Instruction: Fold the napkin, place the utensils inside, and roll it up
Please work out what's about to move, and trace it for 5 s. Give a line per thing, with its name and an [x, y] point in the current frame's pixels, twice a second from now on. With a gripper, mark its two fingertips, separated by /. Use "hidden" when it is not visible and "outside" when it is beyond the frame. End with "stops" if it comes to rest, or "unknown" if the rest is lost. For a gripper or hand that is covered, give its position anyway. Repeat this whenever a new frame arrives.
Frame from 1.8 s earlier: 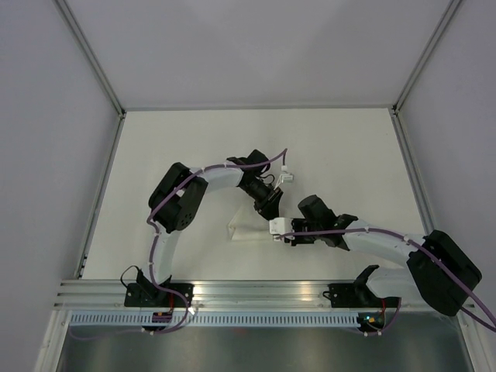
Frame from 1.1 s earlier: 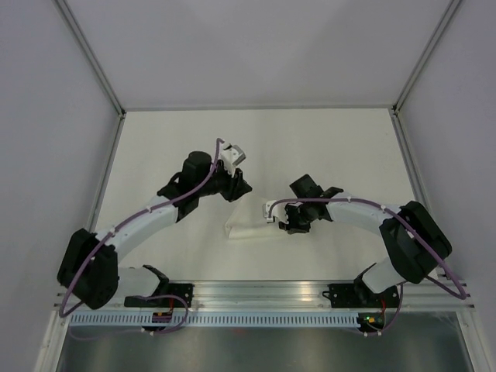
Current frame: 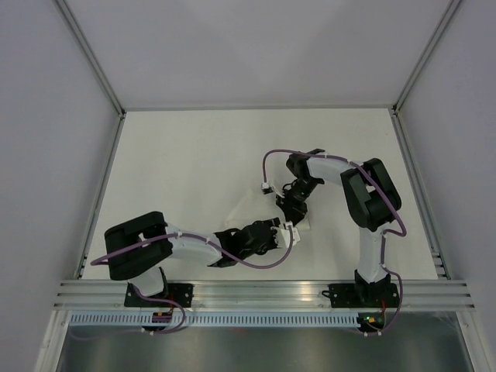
white cloth napkin: [265, 217] [266, 217] [271, 217] [282, 222] [286, 223] [287, 226] [286, 227] [285, 227] [284, 224] [285, 218] [291, 217]
robot's left gripper: [274, 223]/[278, 233] [273, 221]/[275, 227] [280, 222]/[280, 222] [288, 225]/[288, 225] [292, 223]/[292, 223] [294, 226]/[294, 226] [293, 227]/[294, 229] [292, 224]/[293, 227] [279, 205]/[281, 208] [255, 191]/[260, 195] [279, 211]/[282, 218]
robot's right gripper: [289, 228]/[289, 226] [289, 228]/[289, 226] [293, 231]/[294, 223] [308, 200]/[312, 191] [319, 206]/[326, 189] [302, 235]/[305, 214] [300, 234]/[302, 221] [301, 230]/[301, 225] [299, 228]/[300, 223] [301, 223]/[301, 220] [304, 222]/[304, 219]

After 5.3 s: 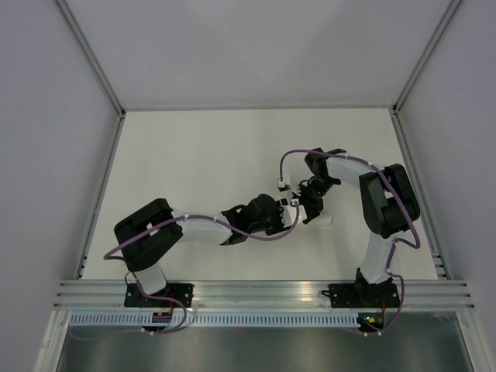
robot's left gripper: [283, 211]/[286, 222] [285, 213]/[288, 224] [289, 217]/[290, 222] [296, 221]/[296, 225] [297, 220]/[298, 223] [296, 221]/[296, 223] [295, 225]/[295, 227] [295, 224]/[296, 226] [286, 211]/[290, 216] [260, 177]/[267, 183] [277, 202]/[283, 212]
robot's right gripper: [304, 222]/[304, 219] [304, 223]/[304, 220] [306, 225]/[306, 220] [308, 224]/[311, 214] [323, 193]/[330, 185] [319, 213]/[327, 196] [303, 228]/[307, 207] [304, 227]/[305, 219] [303, 225]/[303, 219] [301, 222]/[301, 218] [302, 220]/[302, 217]

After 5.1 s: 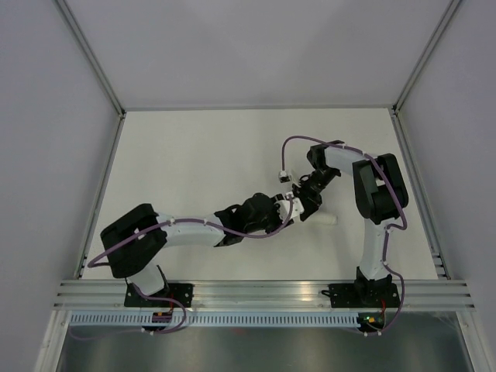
white cloth napkin: [295, 215] [298, 216] [300, 216] [301, 215] [301, 214] [299, 213] [299, 215] [298, 217] [296, 209] [290, 204] [283, 194]
robot's left gripper: [282, 208]/[287, 219] [291, 207]/[294, 222] [297, 216]/[298, 220] [298, 215]/[299, 220] [299, 215]/[299, 219] [296, 215]/[297, 218] [295, 217]/[296, 219] [293, 218]/[295, 221] [289, 202]/[293, 206] [259, 153]/[267, 156] [242, 175]/[252, 174]
robot's right gripper: [302, 219]/[302, 217] [303, 222]/[303, 220] [304, 223]/[304, 219] [304, 209]/[307, 201] [327, 178]/[334, 171] [321, 209]/[328, 192] [300, 224]/[304, 204] [296, 224]/[298, 210] [295, 215]/[296, 208] [288, 208]/[290, 202] [279, 195]/[283, 191]

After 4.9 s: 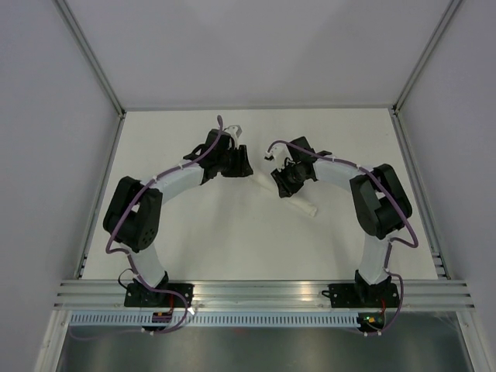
white cloth napkin: [284, 195] [273, 188] [261, 184] [254, 183] [254, 181] [256, 181] stops
robot's left gripper: [243, 172]/[252, 172] [245, 170]/[255, 168] [244, 170]/[253, 167] [245, 165]/[253, 163] [246, 163]/[253, 162] [247, 163]/[256, 162] [249, 163]/[259, 162] [251, 161]/[261, 160] [251, 160]/[262, 159] [250, 160]/[262, 160] [246, 151]/[258, 151]
robot's right gripper: [281, 196]/[285, 192] [266, 189]/[271, 187] [255, 186]/[259, 186] [249, 184]/[256, 185] [254, 183]/[261, 184] [259, 183]/[263, 184] [259, 183]/[264, 184] [259, 179]/[264, 180] [261, 179]/[266, 180] [263, 179]/[269, 179] [269, 172]/[276, 172]

